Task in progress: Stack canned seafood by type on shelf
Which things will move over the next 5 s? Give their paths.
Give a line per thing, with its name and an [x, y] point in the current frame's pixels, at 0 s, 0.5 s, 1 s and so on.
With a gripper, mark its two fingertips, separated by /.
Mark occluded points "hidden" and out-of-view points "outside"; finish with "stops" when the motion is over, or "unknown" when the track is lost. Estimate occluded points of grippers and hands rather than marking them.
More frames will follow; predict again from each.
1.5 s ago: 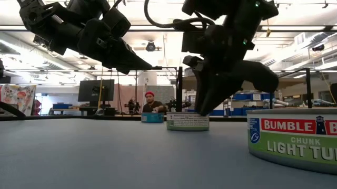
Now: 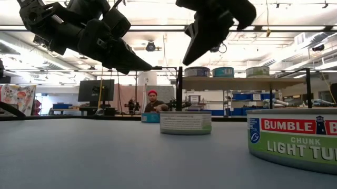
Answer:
green-label tuna can: [185, 123] [185, 123] [185, 123] [183, 123] [184, 113] [179, 109] [174, 106] [173, 107] [172, 107] [180, 108] [193, 109]
robot's left gripper: [150, 67]/[150, 67] [150, 67]/[150, 67] [150, 69]/[149, 69] [150, 68]/[150, 68] [150, 68]/[150, 68] [149, 84]/[149, 84] [155, 100]/[155, 100] [154, 100]/[154, 99] [154, 103]/[154, 103] [152, 104]/[152, 104] [150, 104]/[150, 104]
robot's right gripper: [186, 63]/[186, 63] [207, 86]/[199, 85] [213, 114]/[204, 110] [207, 119]/[205, 117] [199, 98]/[199, 98] [183, 79]/[183, 79] [177, 80]/[177, 80] [171, 80]/[171, 80] [170, 82]/[171, 83] [170, 83]/[171, 85] [197, 88]/[190, 86]

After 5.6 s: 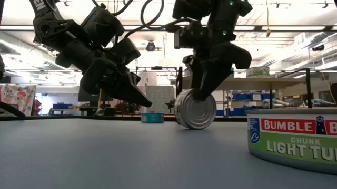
green-label tuna can: [195, 109] [195, 108] [215, 55] [240, 47] [259, 51] [264, 57] [267, 63] [270, 68] [272, 71] stops
robot's right gripper: [201, 99]/[192, 96] [196, 96]/[191, 94] [216, 49]/[214, 44] [243, 38]/[242, 32] [260, 50]/[258, 43] [272, 61]/[270, 54] [270, 68]/[268, 60] [269, 72]/[267, 60] [264, 76]/[263, 65] [253, 73]/[255, 63] [265, 61]/[266, 60]

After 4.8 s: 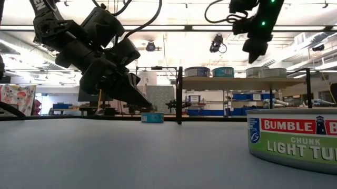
robot's left gripper: [149, 106]/[149, 106] [149, 106]/[149, 106] [149, 106]/[149, 106] [152, 102]/[152, 102] [160, 88]/[160, 88] [162, 86]/[162, 86] [151, 68]/[151, 68] [126, 60]/[126, 60] [98, 48]/[98, 48] [66, 42]/[66, 42] [52, 38]/[52, 38]
robot's right gripper: [250, 63]/[252, 58] [270, 66]/[270, 66] [268, 72]/[268, 72] [264, 68]/[264, 68] [240, 47]/[240, 47] [216, 48]/[217, 48] [215, 43]/[215, 43] [213, 39]/[213, 39] [218, 63]/[217, 63] [232, 41]/[232, 42] [263, 37]/[262, 38]

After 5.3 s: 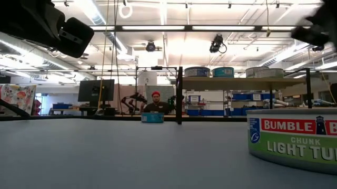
green-label tuna can: [269, 74] [269, 74] [269, 74] [269, 74] [269, 74] [269, 74] [269, 74] [269, 74] [270, 74] [275, 74] [276, 74]
blue and yellow pull-tab can: hidden hidden hidden hidden hidden [277, 96] [239, 69] [230, 49] [242, 69] [244, 74] [244, 74]
robot's left gripper: [51, 41]/[51, 41] [55, 41]/[54, 41] [54, 41]/[54, 41] [54, 41]/[54, 41] [54, 41]/[54, 41] [55, 41]/[55, 41] [57, 42]/[57, 42] [56, 42]/[56, 42] [54, 42]/[54, 42] [57, 43]/[56, 43] [105, 32]/[105, 32]
robot's right gripper: outside outside outside outside outside [278, 81]/[278, 81] [248, 58]/[248, 58] [238, 38]/[238, 38] [233, 44]/[233, 44] [233, 48]/[234, 48] [232, 64]/[233, 64]

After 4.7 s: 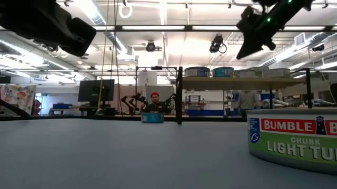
blue and yellow pull-tab can: [244, 74] [244, 74] [244, 74] [245, 75] [245, 75] [242, 71] [238, 65] [239, 78] [238, 105] [235, 117] [233, 121]
robot's left gripper: [68, 42]/[68, 41] [118, 18]/[118, 18] [133, 16]/[133, 16] stops
robot's right gripper: [237, 58]/[237, 58] [231, 60]/[232, 60] [240, 73]/[240, 70] [240, 71]/[241, 68] [242, 77]/[242, 74] [241, 70]/[241, 70] [233, 55]/[233, 55] [241, 63]/[241, 63] [237, 99]/[237, 99] [240, 104]/[239, 104] [246, 109]/[240, 105]

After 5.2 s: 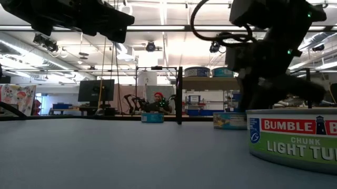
blue and yellow pull-tab can: [232, 121] [227, 120] [228, 100] [227, 73] [225, 55] [227, 58] [229, 67] [231, 71] [233, 72] stops
robot's right gripper: [248, 121]/[241, 116] [239, 121]/[238, 120] [237, 92]/[237, 92] [236, 64]/[236, 64] [231, 38]/[231, 38] [230, 52]/[230, 52] [230, 61]/[230, 61] [232, 66]/[232, 66] [233, 66]/[233, 66] [233, 66]/[232, 66] [264, 63]/[264, 63]

